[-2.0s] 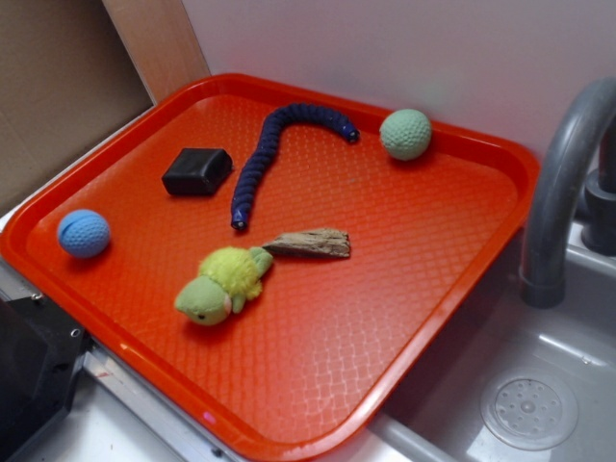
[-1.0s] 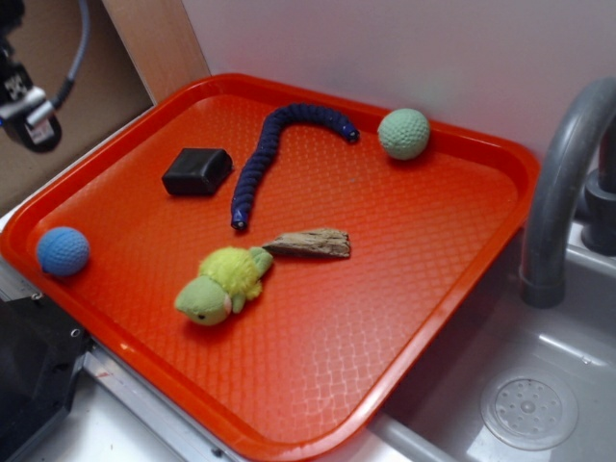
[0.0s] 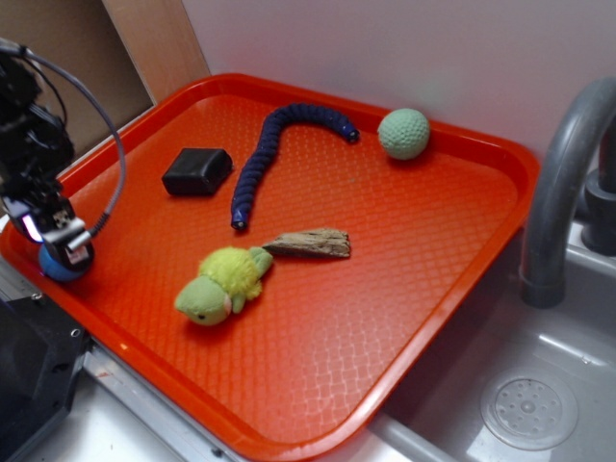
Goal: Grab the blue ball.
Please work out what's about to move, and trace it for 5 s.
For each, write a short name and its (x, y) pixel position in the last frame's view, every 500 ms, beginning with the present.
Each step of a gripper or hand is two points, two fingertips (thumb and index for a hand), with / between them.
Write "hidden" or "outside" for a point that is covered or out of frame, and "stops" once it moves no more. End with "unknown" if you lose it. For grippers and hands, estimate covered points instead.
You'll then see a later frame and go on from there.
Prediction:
blue dimpled ball: (64, 257) (68, 245) (85, 237) (67, 247) (63, 252) (61, 253) (46, 249) (47, 248) (68, 165) (103, 58) (115, 13)
robot's right gripper: (40, 232)/(73, 251) (34, 220)/(62, 231) (52, 78)/(69, 81) (70, 35)/(90, 38) (40, 157)/(78, 171) (74, 230)/(107, 252) (38, 243)/(72, 269) (36, 256)/(62, 276) (57, 180)/(84, 195) (101, 42)/(136, 53) (106, 15)/(142, 25)

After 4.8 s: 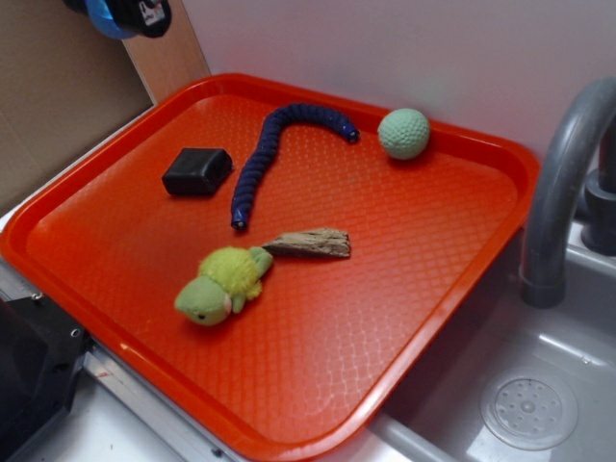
blue dimpled ball: (115, 13) (115, 13) (115, 13) (115, 13) hidden hidden (109, 14) hidden (103, 12) stops
human hand: outside outside outside (60, 114)/(158, 107) (87, 83)/(143, 73) (120, 44)/(125, 30) (146, 19)/(133, 2) (146, 18)/(130, 2) (141, 16)/(129, 2) outside outside

